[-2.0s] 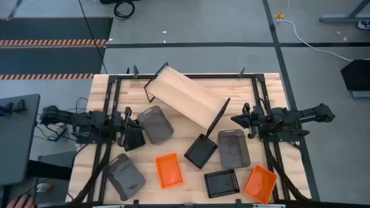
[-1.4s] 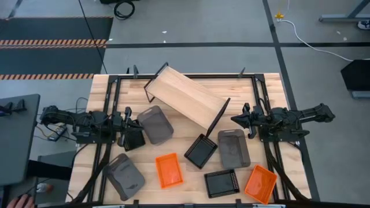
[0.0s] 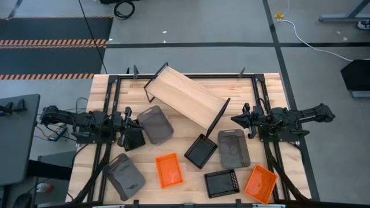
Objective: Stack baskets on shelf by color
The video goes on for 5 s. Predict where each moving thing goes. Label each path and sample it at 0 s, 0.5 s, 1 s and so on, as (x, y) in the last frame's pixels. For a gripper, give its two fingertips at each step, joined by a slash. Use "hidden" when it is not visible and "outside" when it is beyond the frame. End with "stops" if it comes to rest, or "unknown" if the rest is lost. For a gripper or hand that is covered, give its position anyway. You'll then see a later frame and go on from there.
robot's left gripper: (144, 128)/(143, 129) (144, 128)/(143, 129) (144, 128)/(143, 129) (144, 128)/(143, 129) (144, 128)/(143, 129) (143, 126)/(143, 127) (142, 125)/(142, 126) (139, 113)/(139, 114) (141, 108)/(141, 109) stops
robot's right gripper: (230, 118)/(230, 118) (230, 118)/(230, 118) (230, 118)/(230, 118) (230, 118)/(230, 118) (230, 118)/(230, 118) (233, 114)/(233, 114) (235, 112)/(235, 112) (231, 117)/(231, 116) (208, 135)/(208, 132) (197, 157)/(197, 154) (199, 164)/(199, 161)

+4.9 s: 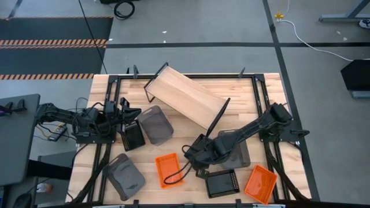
black perforated basket: (201, 151) (201, 151) (199, 151) (196, 150) (194, 147) (195, 130) (195, 113) (198, 101) (203, 102) (208, 102) (210, 103)
robot's right gripper: (199, 163)/(199, 160) (194, 169)/(195, 163) (194, 170)/(196, 161) (194, 164)/(195, 158) (195, 169)/(195, 168) (190, 168)/(190, 167) (195, 127)/(195, 126) (198, 113)/(198, 112) (203, 118)/(203, 117) (212, 118)/(214, 116) (208, 121)/(209, 120)

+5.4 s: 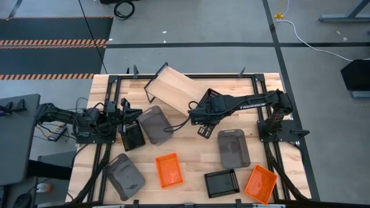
orange perforated basket: (169, 170) (169, 170) (169, 170) (169, 170) (169, 170) (168, 169) (168, 169) (168, 169) (168, 170) (163, 166) (168, 112)
robot's right gripper: (209, 122)/(209, 121) (203, 124)/(205, 120) (190, 150)/(190, 145) (185, 178)/(183, 173) (182, 189)/(179, 185) (180, 188)/(178, 183) (179, 186)/(177, 182) (179, 187)/(176, 179) (178, 183)/(177, 181) (174, 181)/(174, 181) (173, 124)/(173, 123)

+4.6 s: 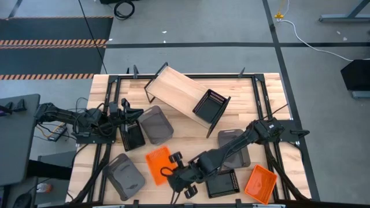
orange perforated basket: (162, 165) (170, 98) (183, 88) (185, 91) (186, 94) stops
robot's left gripper: (144, 110)/(144, 111) (144, 110)/(144, 111) (144, 110)/(144, 111) (144, 110)/(144, 111) (144, 110)/(144, 111) (144, 110)/(144, 111) (144, 110)/(144, 111) (144, 110)/(144, 111) (144, 110)/(144, 111) (142, 114)/(142, 116) (164, 129)/(164, 130)
robot's right gripper: (172, 175)/(172, 175) (175, 113)/(175, 112) (184, 98)/(184, 98) (188, 106)/(188, 106) (186, 110)/(186, 110) (185, 109)/(185, 108) (183, 109)/(184, 107) (179, 115)/(180, 110) (173, 140)/(171, 134) (178, 145)/(176, 140) (191, 140)/(190, 134)

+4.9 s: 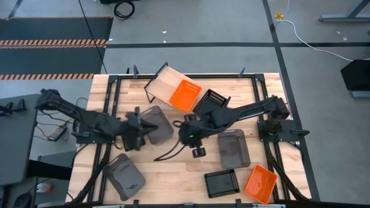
translucent gray bin: (156, 125) (156, 125) (156, 125) (156, 125) (156, 125) (155, 127) (156, 118) (156, 101) (155, 84) (156, 70) (162, 73)
robot's left gripper: (159, 126)/(159, 128) (162, 137)/(162, 139) (165, 135)/(168, 143) (162, 135)/(165, 143) (161, 142)/(162, 144) (155, 149)/(155, 149) (151, 142)/(151, 143) (149, 119)/(149, 119) (145, 94)/(145, 94) (145, 86)/(145, 86) (151, 89)/(151, 89)
robot's right gripper: (187, 143)/(185, 137) (206, 133)/(205, 126) (213, 138)/(212, 131) (215, 138)/(215, 132) (215, 138)/(215, 132) (216, 138)/(216, 131) (219, 142)/(218, 135) (220, 144)/(219, 137) (220, 144)/(219, 137) (220, 144)/(218, 137) (221, 147)/(219, 140)

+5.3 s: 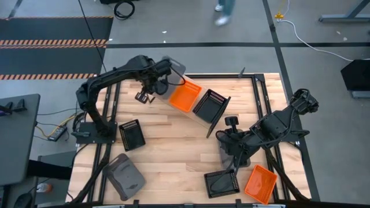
robot's left gripper: (153, 91)/(153, 92) (151, 94)/(150, 96) (149, 83)/(147, 86) (156, 83)/(157, 87) (160, 118)/(161, 123) (147, 138)/(148, 143) (129, 133)/(131, 140) (133, 140)/(136, 148) (136, 145)/(139, 152) (139, 147)/(141, 154) (142, 149)/(144, 156)
robot's right gripper: (221, 147)/(220, 140) (221, 147)/(220, 140) (221, 147)/(220, 140) (222, 147)/(221, 140) (223, 149)/(222, 142) (224, 154)/(223, 147) (225, 165)/(224, 159) (224, 167)/(223, 160) stops

